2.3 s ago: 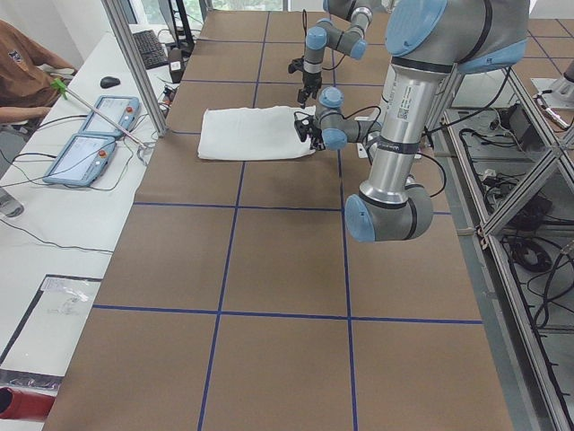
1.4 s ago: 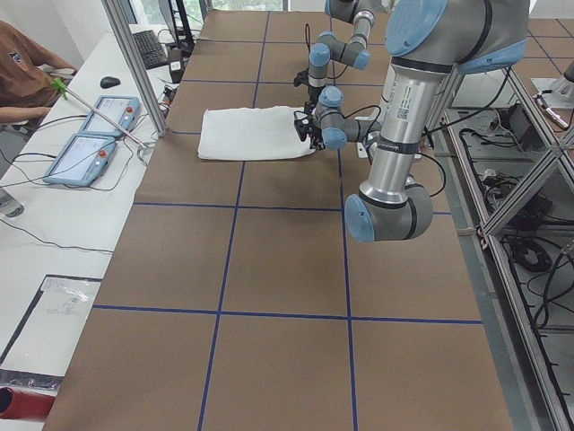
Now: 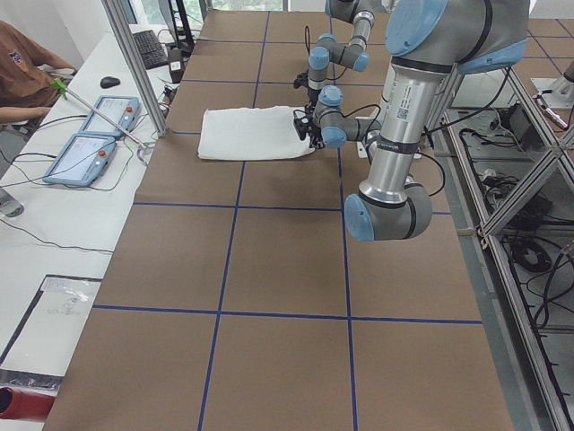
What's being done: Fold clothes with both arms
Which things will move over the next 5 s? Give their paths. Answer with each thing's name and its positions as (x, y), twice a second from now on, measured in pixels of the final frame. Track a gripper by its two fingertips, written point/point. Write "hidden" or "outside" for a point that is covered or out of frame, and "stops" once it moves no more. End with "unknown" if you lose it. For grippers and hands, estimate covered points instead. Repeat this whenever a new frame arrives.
white cloth: (257, 134) (258, 133) (259, 133) (261, 131) (267, 130) (289, 130) (296, 134) (287, 135) (279, 135) (273, 135) (270, 134)
robot's left gripper: (311, 147)/(311, 146) (311, 147)/(311, 146) (311, 147)/(311, 147) (311, 148)/(311, 147) (315, 140)/(315, 140) (344, 130)/(344, 129) (339, 122)/(339, 121) (295, 119)/(295, 118) (265, 135)/(265, 135) (256, 138)/(256, 138) (254, 139)/(254, 138)
robot's right gripper: (311, 119)/(318, 111) (312, 119)/(317, 113) (314, 118)/(315, 117) (314, 114)/(315, 114) (318, 106)/(319, 106) (341, 98)/(341, 98) (333, 96)/(334, 95) (298, 95)/(299, 95) (272, 104)/(273, 104) (260, 109)/(260, 109) (256, 108)/(257, 108)

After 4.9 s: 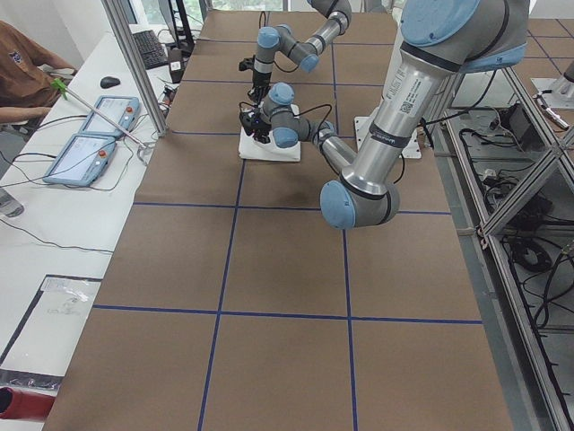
robot's left gripper: (255, 139)/(255, 139) (248, 143)/(243, 132) (237, 153)/(231, 133) (222, 172)/(220, 151) (218, 178)/(216, 157) (218, 180)/(216, 159) (217, 181)/(216, 160) (200, 185)/(203, 163) (153, 213)/(168, 191) (155, 247)/(173, 223) (177, 283)/(192, 257)
robot's right gripper: (256, 108)/(258, 108) (249, 106)/(257, 102) (248, 105)/(260, 98) (266, 120)/(274, 110) (269, 134)/(274, 121) (251, 136)/(255, 122) (235, 132)/(239, 119) (216, 97)/(220, 85) (227, 37)/(228, 28) (247, 19)/(248, 10) (255, 15)/(257, 7)

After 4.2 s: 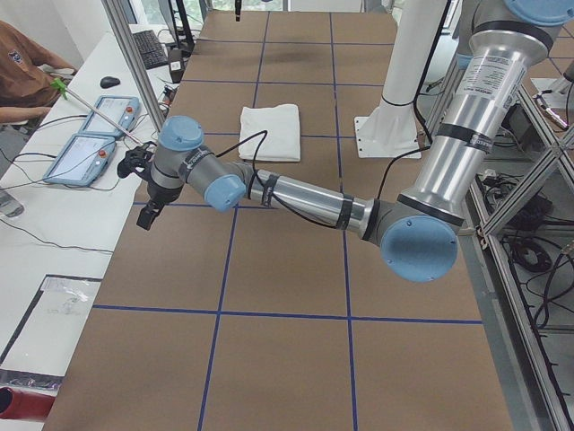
robot's left gripper: (146, 227)/(165, 205) (167, 268)/(184, 243) (186, 295)/(199, 267) (198, 299)/(212, 270) (223, 299)/(235, 268) (228, 304)/(239, 273) (228, 305)/(240, 273) (230, 304)/(241, 273) stops
robot's right gripper: (238, 22)/(239, 13) (252, 19)/(253, 10) (257, 10)/(261, 3) (263, 1)/outside (267, 2)/outside (277, 5)/outside (284, 8)/(286, 2) stops

